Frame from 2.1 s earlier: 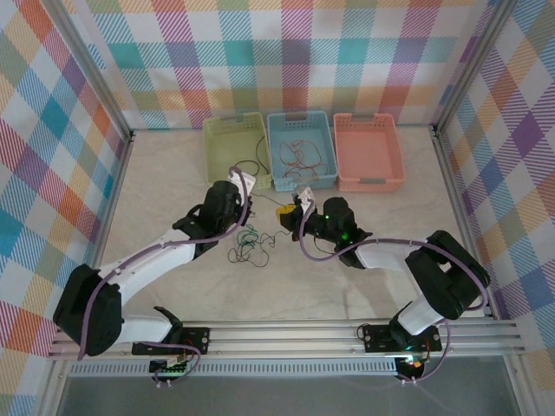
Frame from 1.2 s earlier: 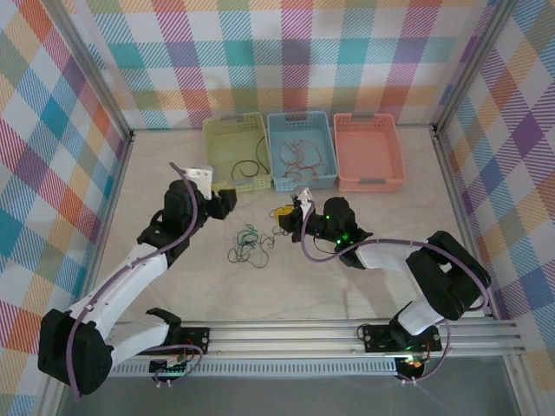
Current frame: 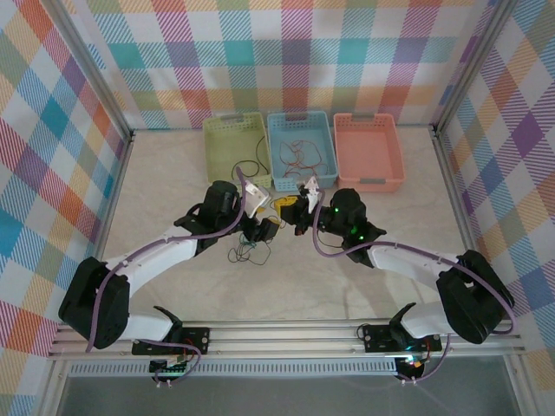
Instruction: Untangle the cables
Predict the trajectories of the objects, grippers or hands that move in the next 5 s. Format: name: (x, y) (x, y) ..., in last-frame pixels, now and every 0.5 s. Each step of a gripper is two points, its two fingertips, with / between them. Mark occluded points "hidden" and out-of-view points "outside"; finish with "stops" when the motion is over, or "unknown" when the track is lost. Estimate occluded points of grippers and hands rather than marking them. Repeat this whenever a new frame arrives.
thin black cable: (251, 247) (251, 247) (251, 247) (252, 247) (259, 250) (262, 251) stops
green cable: (248, 240) (248, 240) (248, 240) (252, 242) (261, 248) (265, 250) stops
robot's left gripper: (266, 209)/(280, 224) (273, 213)/(283, 229) (276, 204)/(283, 212) (272, 186)/(277, 190) (267, 182)/(274, 186) (271, 198)/(282, 208) (276, 200)/(287, 214) (267, 200)/(281, 218) (266, 196)/(277, 206) (261, 180)/(275, 189) (258, 174)/(275, 182)
robot's right gripper: (276, 204)/(276, 203) (275, 208)/(276, 207) (273, 210)/(273, 210) (273, 220)/(273, 219) (273, 224)/(273, 224) (273, 224)/(273, 223) (272, 226)/(273, 225) (273, 228)/(273, 227) (272, 234)/(272, 234) (267, 240)/(267, 239) (266, 245)/(266, 244)

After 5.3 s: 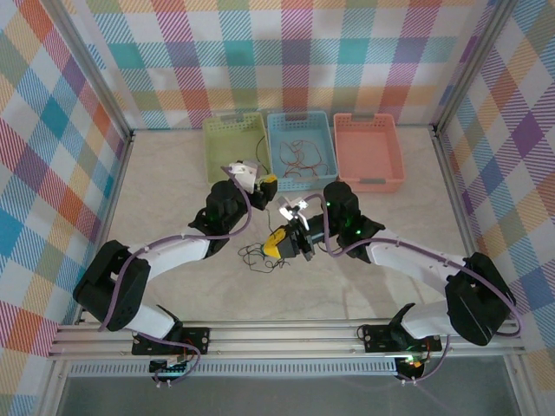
thin black cable: (270, 238) (275, 241) (279, 243) (283, 248) (291, 264) (311, 277) (310, 245) (310, 213) (303, 202) (307, 197) (323, 187)
thin black cable: (262, 256) (264, 257) (266, 258) (267, 263) (269, 278) (272, 279) (273, 277) (274, 274) (276, 274) (280, 270) (276, 259)
green cable: (266, 253) (267, 254) (268, 254) (269, 256) (270, 267) (272, 268) (272, 268) (273, 268) (274, 268) (275, 265) (272, 260)
robot's left gripper: (258, 170)/(274, 176) (254, 170)/(268, 175) (248, 171)/(263, 175) (239, 169)/(256, 173) (222, 171)/(241, 174) (202, 175)/(222, 175) (234, 188)/(251, 196) (273, 218)/(285, 233) (288, 221)/(298, 238) (300, 232)/(309, 249) (306, 236)/(306, 236)
robot's right gripper: (265, 251)/(265, 251) (270, 261)/(270, 260) (286, 265)/(285, 264) (301, 268)/(300, 267) (312, 265)/(312, 264) (320, 247)/(320, 246) (304, 198)/(304, 197) (307, 148)/(307, 148) (303, 136)/(304, 135) (307, 129)/(308, 129) (310, 128)/(311, 127)

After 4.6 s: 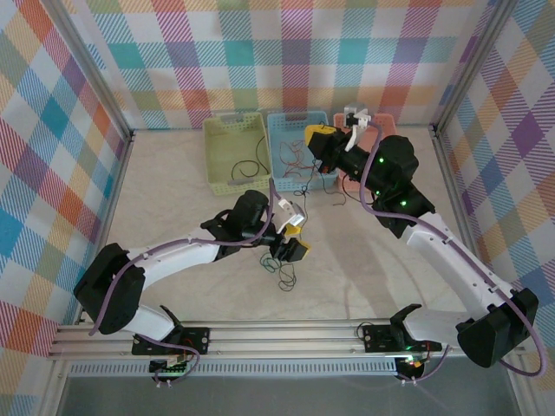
thin black cable: (309, 196) (327, 185) (390, 168) (384, 173) (367, 166) (320, 133) (307, 146) (297, 146) (266, 137) (235, 139) (244, 147)
thin black cable: (281, 270) (275, 257) (264, 243) (262, 243) (262, 243) (263, 244) (263, 244) (261, 243) (255, 241) (242, 238) (223, 236)
green cable: (275, 264) (272, 258) (267, 253) (265, 254) (265, 254) (265, 254) (265, 254) (265, 254) (265, 254) (258, 253) (240, 250)
robot's left gripper: (302, 232)/(310, 249) (302, 234)/(302, 234) (267, 225)/(267, 225) (264, 224)/(264, 224) (266, 222)/(267, 223) (268, 226)/(268, 226) (268, 227)/(268, 227) (267, 225)/(267, 226) (248, 221)/(248, 221) (243, 218)/(243, 218) (237, 217)/(237, 217)
robot's right gripper: (307, 129)/(308, 128) (314, 127)/(315, 127) (423, 124)/(424, 125) (412, 128)/(413, 129) (374, 117)/(374, 118) (328, 94)/(329, 94) (300, 105)/(304, 108) (299, 122)/(299, 122) (249, 79)/(250, 78) (240, 124)/(240, 124) (241, 125)/(242, 125)

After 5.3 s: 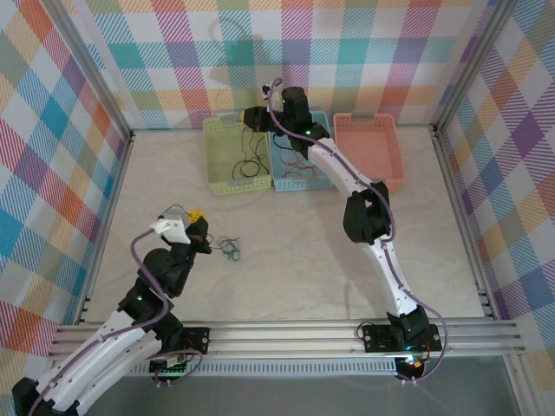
thin black cable: (251, 153) (250, 157) (250, 162) (249, 167) stops
thin black cable: (210, 235) (214, 231) (227, 226) (239, 222) (261, 225) (265, 224) (292, 198) (299, 182) stops
green cable: (229, 249) (223, 248) (230, 246) (237, 245) (261, 250) (263, 249) (297, 227) (291, 220) (293, 218) stops
robot's left gripper: (201, 210)/(201, 210) (217, 209)/(217, 209) (235, 199)/(235, 199) (253, 194)/(253, 194) (271, 189)/(271, 189) (265, 189)/(276, 194) (241, 206)/(264, 218) (258, 228)/(276, 237) (274, 227)/(289, 236) (283, 223)/(295, 231) (288, 219)/(299, 227)
robot's right gripper: (241, 116)/(242, 116) (238, 129)/(250, 129) (252, 137)/(264, 135) (278, 187)/(286, 180) (264, 233)/(266, 213) (261, 216)/(261, 216) (289, 188)/(289, 188) (298, 166)/(299, 166) stops

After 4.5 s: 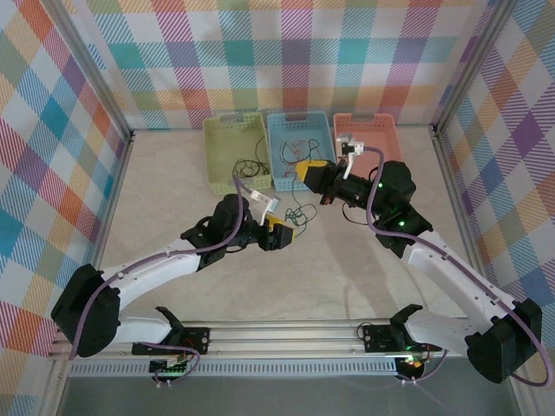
thin black cable: (300, 181) (300, 182) (305, 176) (332, 168) (339, 164) (369, 156) (370, 141) (311, 124) (267, 118) (243, 136) (236, 159)
green cable: (296, 218) (295, 217) (293, 211) (268, 213) (239, 212) (218, 212) (212, 214) (211, 212) (208, 210) (207, 210) (215, 212)
robot's left gripper: (283, 224)/(295, 232) (287, 219)/(299, 227) (292, 222)/(293, 222) (273, 223)/(273, 224) (239, 221)/(240, 221) (209, 221)/(210, 221) (210, 224)/(210, 224) (212, 220)/(212, 220) (207, 218)/(208, 218) (206, 218)/(206, 218) (213, 220)/(214, 220)
robot's right gripper: (297, 167)/(298, 166) (297, 167)/(297, 167) (305, 159)/(306, 159) (373, 118)/(373, 118) (419, 123)/(420, 123) (440, 126)/(441, 126) (397, 119)/(397, 119) (310, 83)/(310, 83) (263, 61)/(264, 61) (241, 134)/(242, 135) (244, 150)/(255, 149)

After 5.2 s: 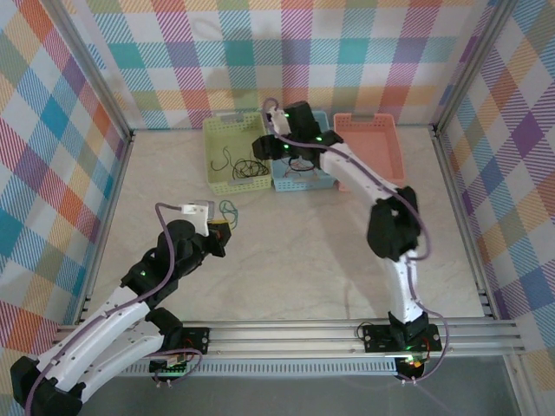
green cable: (227, 214) (272, 211) (289, 219) (290, 217) (290, 216) (289, 214) (289, 212) (291, 209) (292, 205) (271, 200) (295, 183)
robot's left gripper: (228, 222)/(228, 222) (268, 220)/(268, 220) (285, 229)/(286, 230) (286, 226)/(287, 227) (286, 227)/(286, 228) (285, 227)/(285, 228) (272, 231)/(272, 231) (240, 225)/(240, 226) (209, 224)/(210, 225) (220, 220)/(220, 220) (252, 193)/(252, 193)
robot's right gripper: (254, 150)/(265, 147) (288, 197)/(297, 186) (293, 209)/(300, 195) (287, 220)/(294, 205) (286, 216)/(292, 205) (293, 206)/(293, 206) (320, 180)/(321, 180) (375, 161)/(375, 161) (383, 168)/(383, 168) (381, 166)/(388, 168) (333, 180)/(348, 173)

